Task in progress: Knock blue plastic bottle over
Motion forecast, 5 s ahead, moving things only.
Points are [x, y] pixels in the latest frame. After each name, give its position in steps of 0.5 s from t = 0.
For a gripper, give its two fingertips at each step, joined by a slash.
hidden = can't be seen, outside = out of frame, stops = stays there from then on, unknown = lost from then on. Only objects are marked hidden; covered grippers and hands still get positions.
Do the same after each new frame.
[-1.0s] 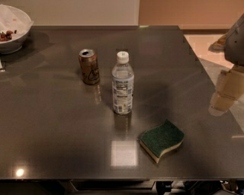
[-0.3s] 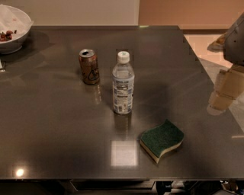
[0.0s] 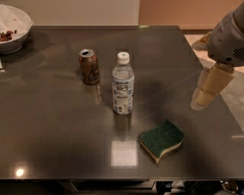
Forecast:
clear plastic bottle with blue label: [123, 86] [123, 86] [123, 86] [123, 86] [123, 86] [124, 85] [126, 83] [128, 80] [137, 73] [148, 73] [156, 77]
robot gripper: [196, 108]/[192, 46] [173, 105]/[171, 49] [154, 104]/[153, 52] [137, 105]/[138, 56] [128, 105]/[129, 59] [123, 103]/[125, 61] [121, 95]/[124, 63] [120, 87]/[124, 65] [128, 79]/[132, 61] [140, 82]/[139, 61] [150, 87]/[145, 65]

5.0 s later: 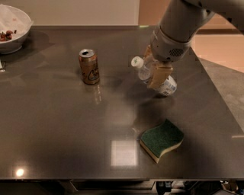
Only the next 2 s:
clear plastic bottle with blue label: [156, 77] [161, 82] [165, 83] [166, 85] [165, 87]
robot gripper: [150, 87]/[145, 65] [157, 93]/[149, 70] [162, 96]/[152, 74] [162, 100]/[151, 77] [162, 103]/[148, 80]

